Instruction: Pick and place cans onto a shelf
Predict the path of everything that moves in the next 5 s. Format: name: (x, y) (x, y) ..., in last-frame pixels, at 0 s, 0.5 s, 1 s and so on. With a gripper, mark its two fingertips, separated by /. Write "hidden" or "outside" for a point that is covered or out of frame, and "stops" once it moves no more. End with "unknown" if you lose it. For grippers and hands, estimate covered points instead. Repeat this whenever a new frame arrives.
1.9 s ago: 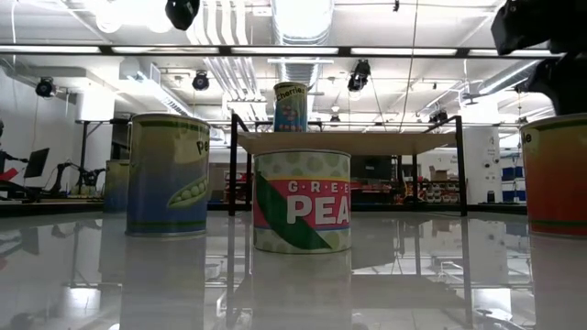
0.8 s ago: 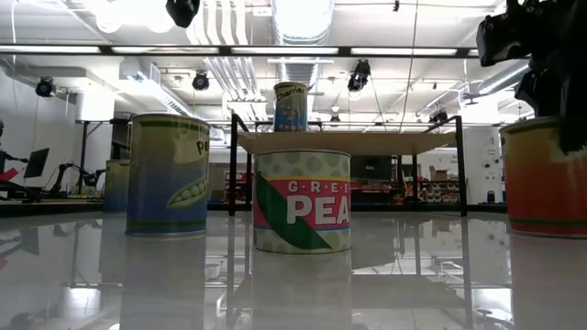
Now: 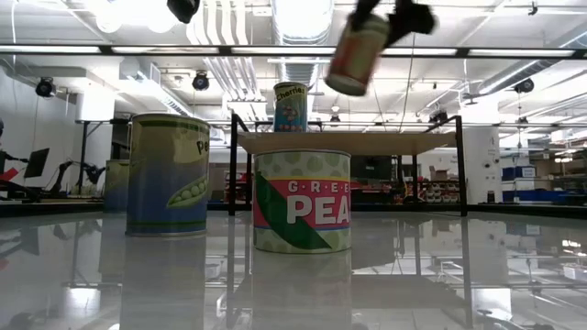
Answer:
orange pineapple can: (357, 55) (353, 91) (342, 96) (340, 106) stops
blue and yellow peas can: (168, 175) (168, 175) (168, 175) (168, 175) (168, 175) (168, 175) (168, 175) (168, 175) (168, 175) (168, 175) (181, 177)
robot's left gripper: outside outside outside outside outside outside (187, 5)/(187, 5) (125, 50)/(125, 50) (120, 143)/(120, 143) (120, 95)/(120, 95) (142, 130)/(142, 130)
robot's right gripper: (353, 34)/(372, 54) (350, 79)/(363, 85) (341, 84)/(355, 90) (337, 94)/(352, 99) (336, 87)/(354, 93) (337, 23)/(350, 41) outside (364, 32)/(350, 55) (371, 68)/(359, 81) (361, 67)/(350, 81) (358, 65)/(348, 79)

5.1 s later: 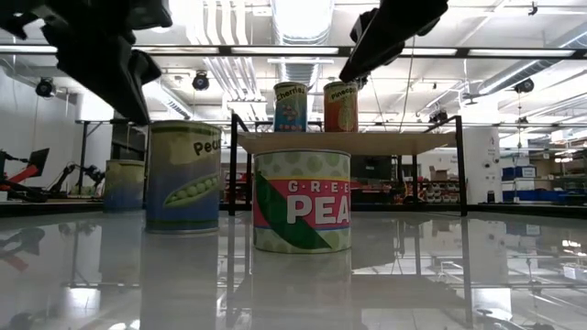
blue and yellow peas can: (184, 177) (184, 177) (191, 177) (197, 178) (197, 178) (197, 178) (196, 177) (202, 153) (277, 65) (357, 48) (380, 73)
robot's left gripper: (146, 124)/(145, 124) (133, 105)/(133, 104) (150, 127)/(150, 127) (151, 110)/(151, 110) (181, 26)/(181, 26) (184, 30)/(184, 30) (185, 31)/(185, 31) stops
robot's right gripper: (355, 63)/(345, 77) (327, 75)/(323, 88) (320, 72)/(317, 85) (272, 70)/(278, 84) (237, 113)/(245, 126) (218, 157)/(226, 163) (196, 141)/(206, 150) (198, 115)/(207, 132) (278, 4)/(281, 34) (360, 23)/(367, 38) (391, 64)/(400, 70)

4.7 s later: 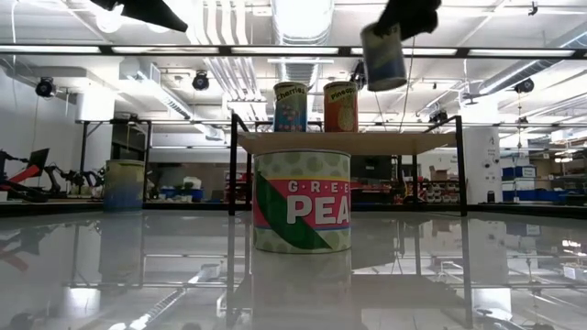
blue and yellow peas can: (383, 57) (377, 84) (371, 112) (365, 114) (360, 115) (360, 115) (360, 115) hidden hidden hidden hidden
robot's right gripper: (376, 35)/(384, 47) (385, 78)/(393, 84) (365, 96)/(371, 104) (353, 105)/(360, 112) (354, 93)/(361, 102) (371, 82)/(376, 90) (379, 114)/(381, 114) (358, 116)/(359, 116) (350, 118)/(350, 118) (346, 114)/(346, 114) (353, 91)/(354, 92)

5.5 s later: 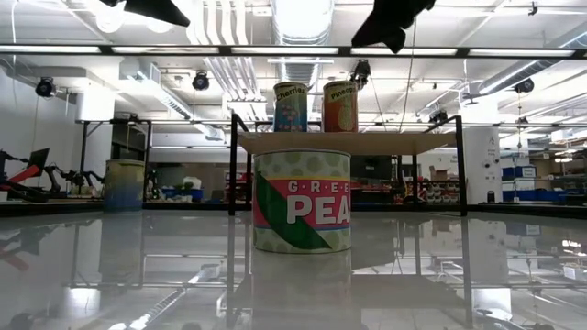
blue and yellow peas can: (124, 185) (124, 185) (124, 185) (124, 185) (124, 185) (124, 185) (124, 185) (124, 185) (126, 184) (148, 132) (224, 44)
robot's left gripper: (190, 22)/(190, 22) (190, 22)/(190, 22) (191, 20)/(191, 20) (193, 23)/(193, 23) (151, 124)/(151, 124) (139, 151)/(141, 151) (133, 155)/(141, 160) (136, 163)/(140, 167) (138, 165)/(138, 165) (137, 121)/(137, 121) outside
robot's right gripper: (353, 45)/(353, 46) (365, 80)/(365, 81) (378, 68)/(378, 70) (391, 53)/(390, 54) outside (406, 15)/(404, 16) (408, 11)/(406, 12) (408, 13)/(407, 14) stops

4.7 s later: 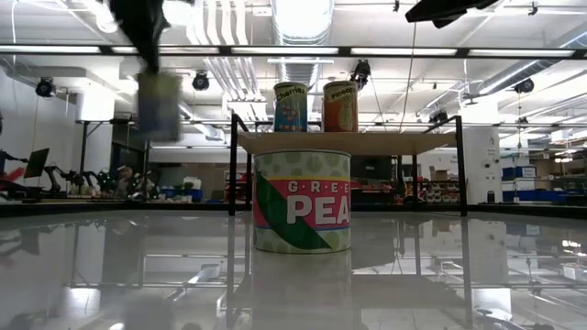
blue and yellow peas can: (159, 106) (268, 3) (280, 20) (286, 17) (288, 15) (282, 15) (292, 15) (312, 15) (352, 16) (385, 58) (393, 89)
robot's left gripper: (156, 78)/(156, 78) outside outside outside outside outside outside outside outside outside outside
robot's right gripper: (409, 16)/(408, 17) (408, 12)/(406, 15) outside/(368, 24) outside/(312, 13) outside/(289, 19) outside/(281, 12) outside/(268, 9) outside/(273, 7) outside/(334, 21) (392, 49)/(392, 63) (383, 84)/(388, 91)

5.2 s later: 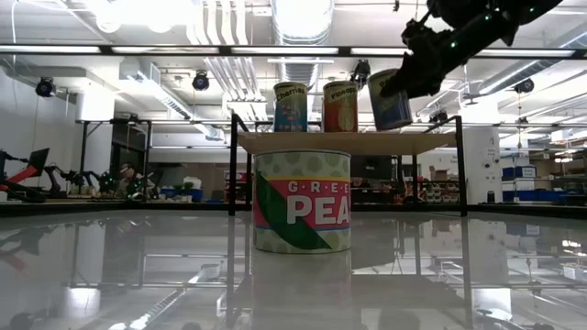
robot's right gripper: (381, 93)/(386, 99) (381, 108)/(389, 114) (385, 100)/(392, 106) (387, 57)/(395, 68) (379, 88)/(381, 90) (376, 92)/(376, 92) (380, 90)/(380, 90) (379, 71)/(379, 71) (377, 10)/(377, 10) (415, 15)/(415, 16) (415, 74)/(415, 74)

